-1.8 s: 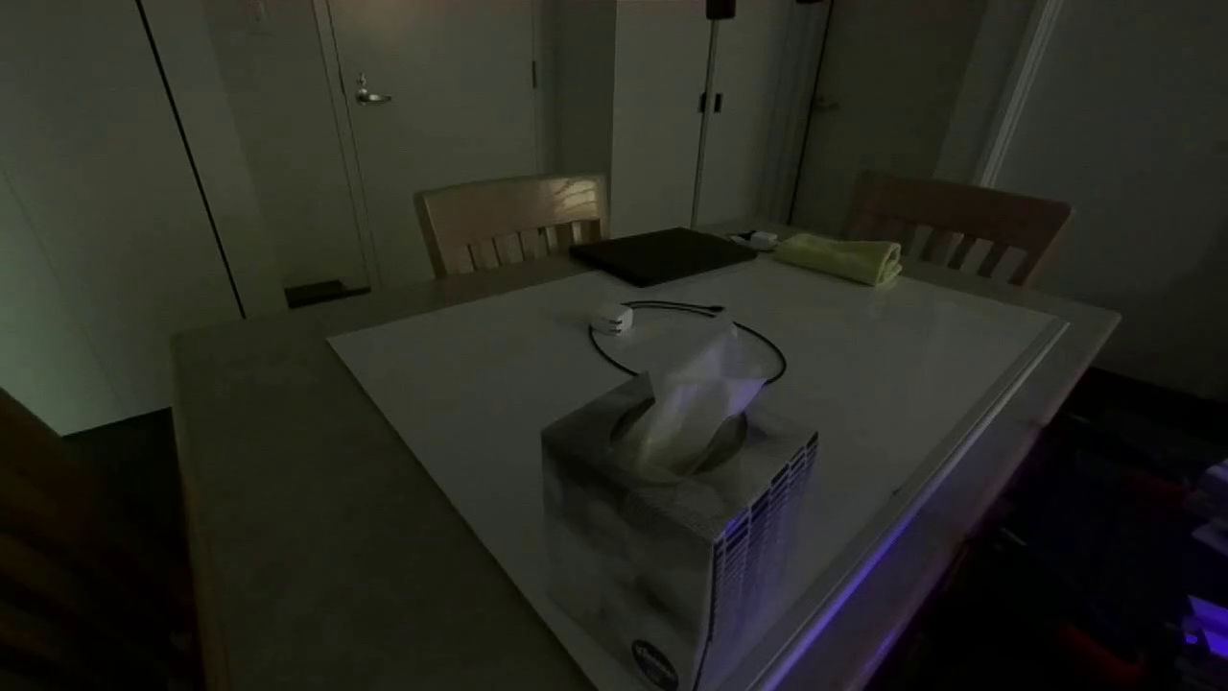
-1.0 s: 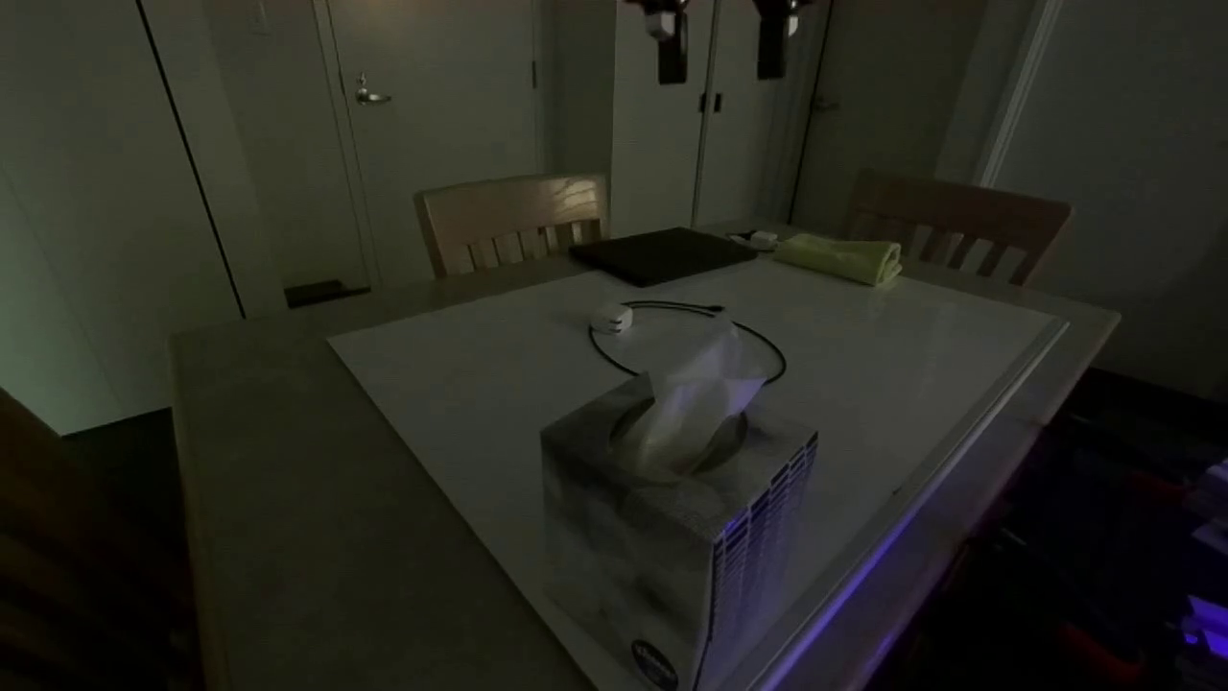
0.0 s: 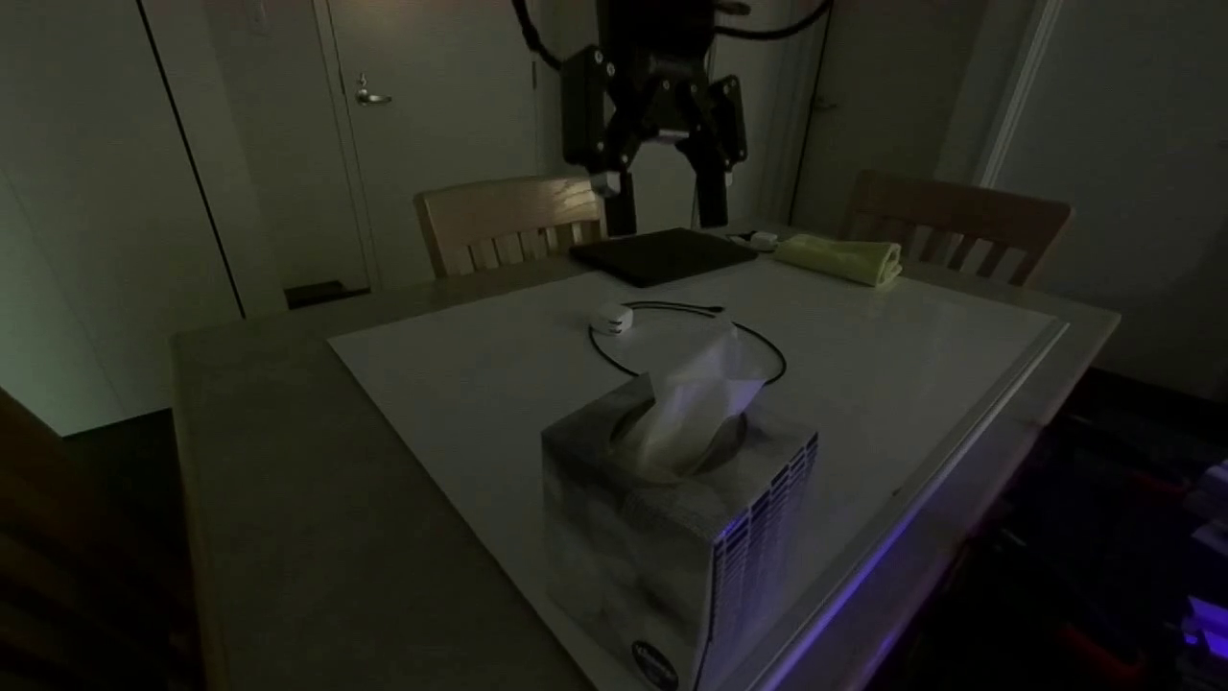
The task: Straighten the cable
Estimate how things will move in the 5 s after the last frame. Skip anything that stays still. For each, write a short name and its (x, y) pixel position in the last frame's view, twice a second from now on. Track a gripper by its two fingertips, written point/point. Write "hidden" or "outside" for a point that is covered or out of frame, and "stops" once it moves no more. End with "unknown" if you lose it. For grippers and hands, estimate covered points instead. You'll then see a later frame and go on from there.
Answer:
gripper: (708, 226)/(627, 235) (697, 307)/(624, 328) (696, 305)/(623, 325) (694, 275)/(627, 294) (678, 282)/(601, 293) (683, 296)/(606, 307) (685, 292)/(608, 301) (682, 310)/(612, 311) (671, 317)/(603, 316) (665, 316)/(598, 311) (658, 323)/(597, 313)

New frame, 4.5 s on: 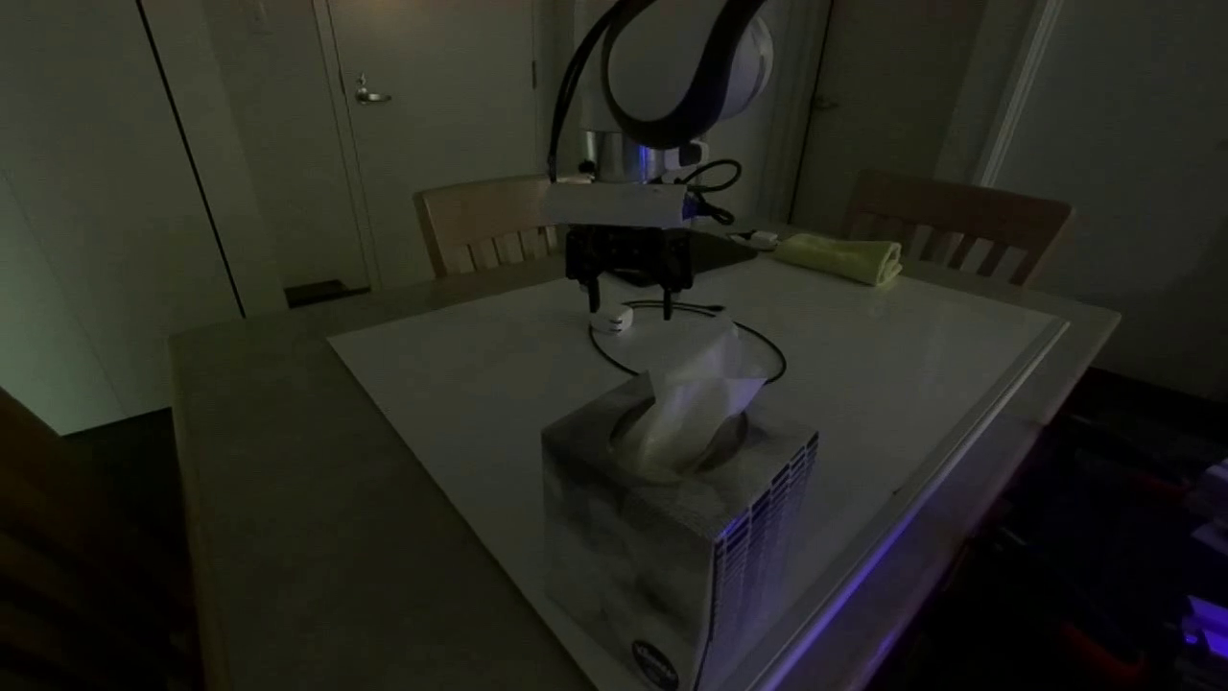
black cable: (685, 338) (685, 338) (686, 338) (687, 338) (687, 338) (687, 338) (688, 338) (693, 338) (696, 337) (704, 334) (710, 334)
white charger plug: (616, 319) (616, 319) (617, 315) (618, 313) (618, 313) (618, 313) (619, 313) (632, 305) (644, 296) (680, 272) (698, 270)
gripper: (664, 316)/(597, 310) (658, 324)/(597, 314) (653, 319)/(596, 307) (648, 316)/(593, 301) (637, 310)/(585, 292) (648, 319)/(603, 301) (637, 320)/(612, 309) (653, 308)/(630, 298) (659, 303)/(637, 292) (703, 278)/(690, 263) (709, 280)/(697, 265)

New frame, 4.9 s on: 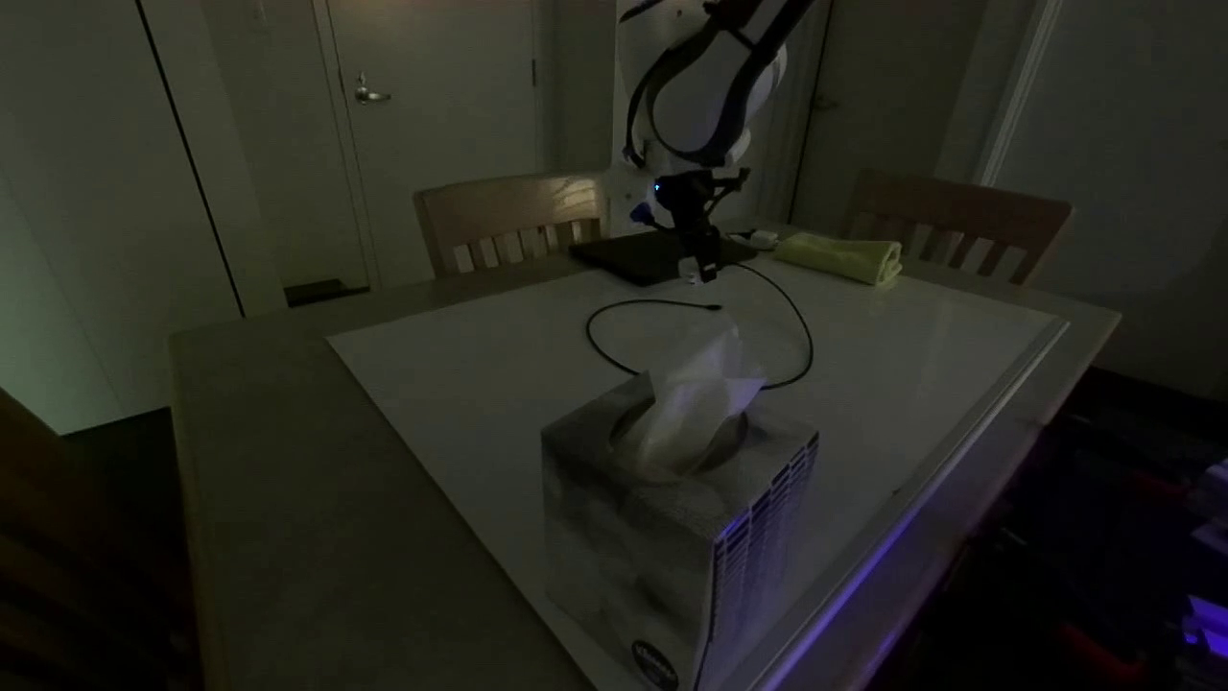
black cable: (708, 334) (721, 338) (725, 336) (733, 335) (743, 338) (748, 343) (751, 349) stops
white charger plug: (693, 271) (731, 263) (745, 251) (772, 239) (806, 236) (824, 250) (843, 268) (843, 262) (858, 251) (870, 249) (875, 261)
gripper: (708, 279)/(696, 265) (736, 275)/(732, 258) (757, 251)/(761, 233) (774, 248)/(782, 230) (805, 248)/(819, 230) (818, 254)/(832, 235) (845, 280)/(862, 267) (817, 268)/(833, 261) (853, 253)/(877, 248) (857, 254)/(882, 248) (872, 264)/(898, 258)

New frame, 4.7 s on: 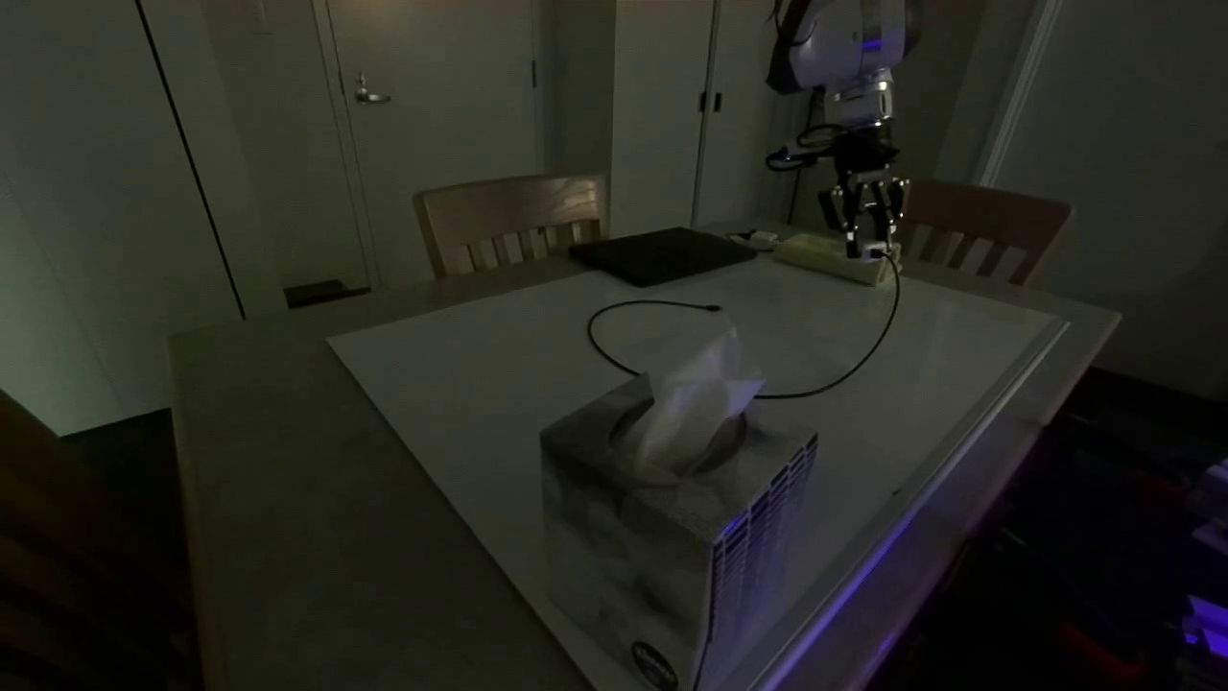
white charger plug: (871, 251) (879, 269) (887, 287) (894, 303) stops
gripper: (860, 257)/(886, 251) (877, 277)/(902, 270) (884, 300)/(909, 292) (885, 310)/(910, 301) (873, 300)/(916, 286) (840, 253)/(879, 238) (792, 222)/(817, 217) (790, 220)/(810, 218) (772, 227)/(781, 236) (779, 243)/(765, 260) (789, 253)/(770, 270)

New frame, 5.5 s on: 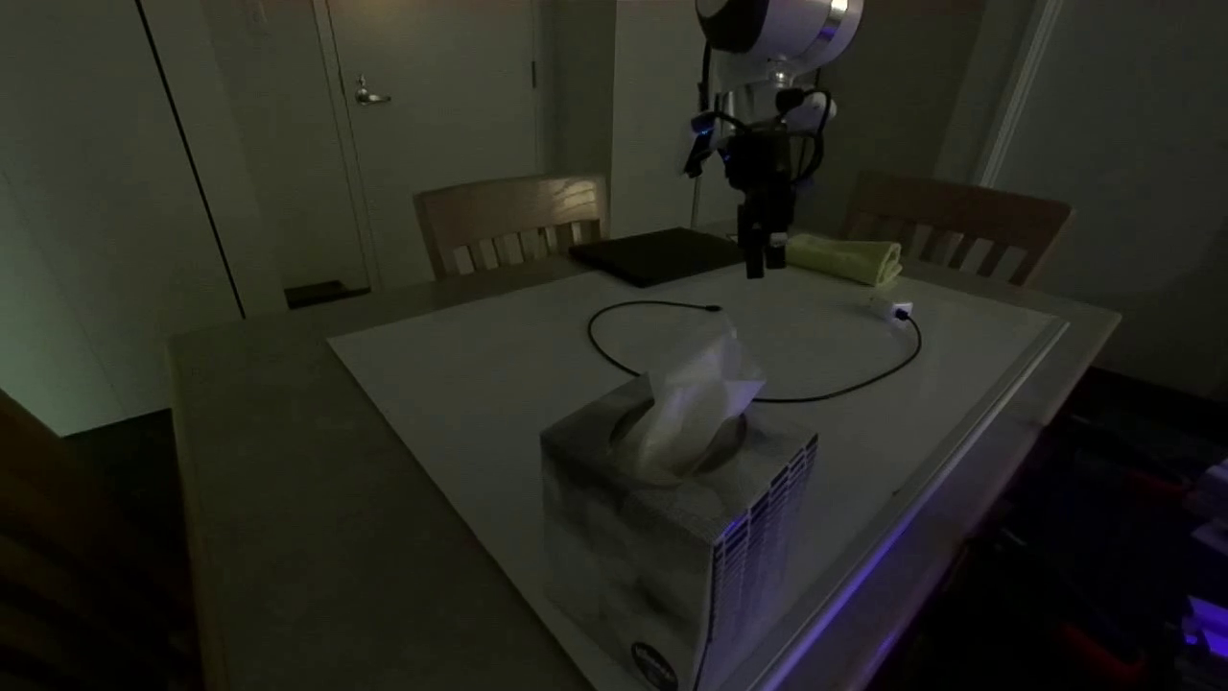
gripper: (779, 270)/(758, 278) (756, 299)/(737, 291) (755, 303)/(739, 294) (751, 323)/(740, 312) (725, 320)/(722, 303) (719, 319)/(717, 302) (712, 304)/(709, 277) (709, 315)/(707, 284) (711, 314)/(712, 284) (705, 318)/(706, 290) (705, 317)/(705, 305)

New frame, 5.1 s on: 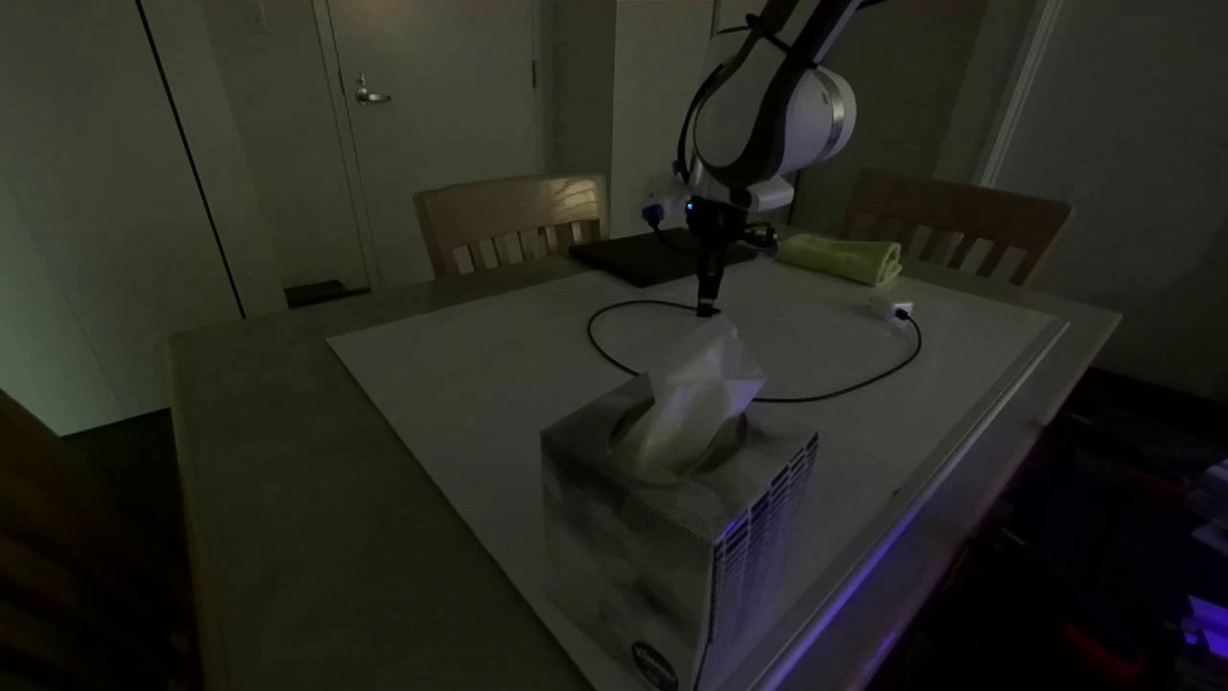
black cable: (758, 361) (747, 364) (744, 365) (744, 365) (744, 365) (744, 365) (744, 365) (744, 365) (736, 367) (728, 370) (717, 373)
gripper: (704, 315)/(704, 308) (686, 311)/(686, 311) (676, 308)/(676, 307) (651, 305)/(651, 304) (667, 306)/(655, 293) (705, 312)/(681, 285) (714, 327)/(695, 300) (707, 331)/(694, 308) (693, 320)/(689, 311) (659, 318)/(658, 316) (614, 315)/(612, 314)

